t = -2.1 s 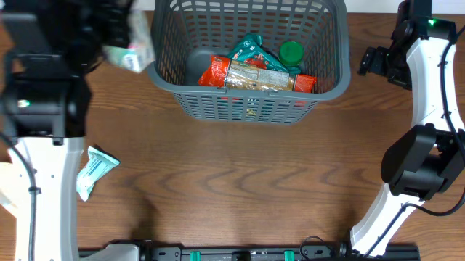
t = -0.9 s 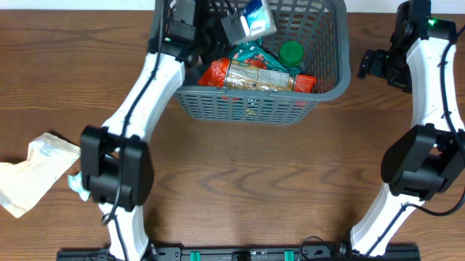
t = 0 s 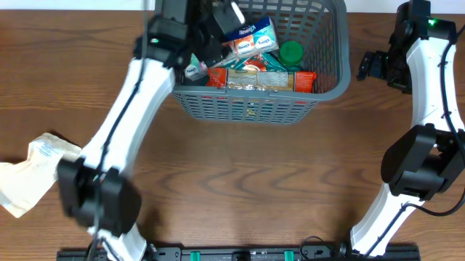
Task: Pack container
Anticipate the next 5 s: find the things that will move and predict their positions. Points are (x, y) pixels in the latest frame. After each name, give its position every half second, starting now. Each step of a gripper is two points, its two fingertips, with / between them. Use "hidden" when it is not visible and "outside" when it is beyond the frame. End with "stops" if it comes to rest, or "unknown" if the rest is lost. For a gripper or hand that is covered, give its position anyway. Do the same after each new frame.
robot's left gripper: (208, 7)/(230, 42) (68, 39)/(124, 44) (75, 131)/(119, 137) (95, 147)/(133, 153) (81, 156)/(116, 163) (75, 159)/(107, 172) (70, 156)/(102, 169) (71, 161)/(102, 173) (81, 170)/(107, 180) (82, 169)/(110, 179) (101, 167)/(102, 167)
robot's right gripper: (364, 79)/(401, 90) (363, 77)/(399, 88) (360, 73)/(396, 85) stops

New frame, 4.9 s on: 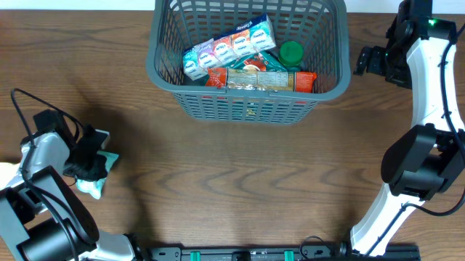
small teal wipes packet: (96, 173) (103, 111) (148, 28) (217, 43) (210, 68) (195, 75) (194, 80) stops
robot's left gripper: (98, 172)/(99, 172) (95, 108)/(96, 108) (161, 3)/(162, 3) (220, 35)/(220, 36) (212, 37)/(222, 66) outside/(173, 16) outside/(44, 75) (6, 160)/(33, 126) (56, 162)/(38, 131) (46, 169)/(18, 145) (55, 179)/(31, 158)

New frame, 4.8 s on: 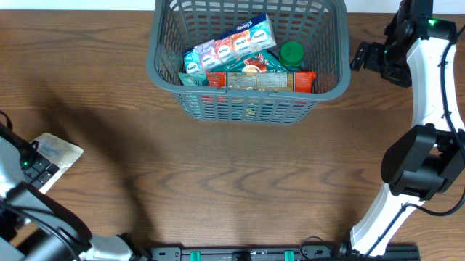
cream paper pouch: (35, 174) (36, 173) (41, 169) (44, 144) (71, 35) (189, 26) (225, 30) (219, 49) (217, 57) (211, 58) (208, 59)
robot's left gripper: (48, 176)/(21, 153) (55, 178)/(32, 159) (48, 172)/(47, 171) (47, 137)/(46, 135) (75, 31)/(77, 31) (182, 7)/(184, 8) (224, 15)/(225, 16) (213, 50)/(214, 52) (201, 48)/(214, 71) outside/(196, 36) (58, 22)/(110, 20)
robot's right gripper: (355, 68)/(389, 80) (355, 67)/(389, 80) (355, 68)/(389, 81) (354, 69)/(389, 81) (354, 69)/(389, 80) (354, 69)/(389, 80) (354, 71)/(389, 82) (354, 72)/(389, 83) (354, 72)/(389, 83) (357, 55)/(392, 65) (392, 13)/(433, 25)

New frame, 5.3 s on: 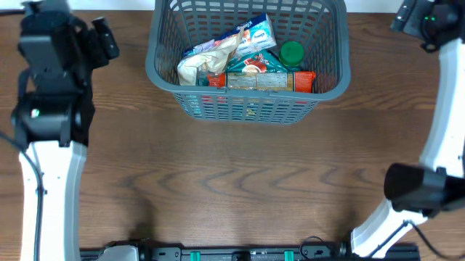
robot's left gripper: (47, 37)/(96, 23) (75, 99)/(122, 92) (87, 135)/(133, 134) (96, 155)/(140, 155) (98, 160)/(141, 160) (98, 160)/(141, 160) (98, 160)/(141, 160) (98, 160)/(141, 160) (98, 160)/(141, 160) (95, 166)/(140, 167) (103, 144)/(150, 149)
robot's right gripper: (408, 18)/(452, 33) (379, 56)/(428, 69) (359, 140)/(406, 150) (357, 164)/(404, 173) (354, 168)/(401, 175) (334, 150)/(376, 148) (331, 140)/(371, 140) (330, 144)/(369, 145) stops

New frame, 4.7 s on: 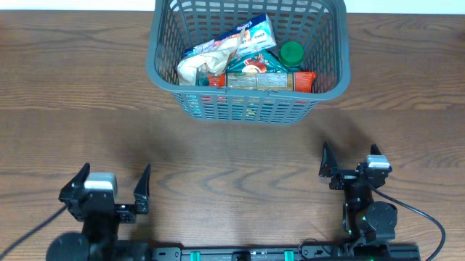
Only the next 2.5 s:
robot's left gripper: (89, 161)/(139, 166) (110, 140)/(155, 146) (124, 145)/(164, 153) stops

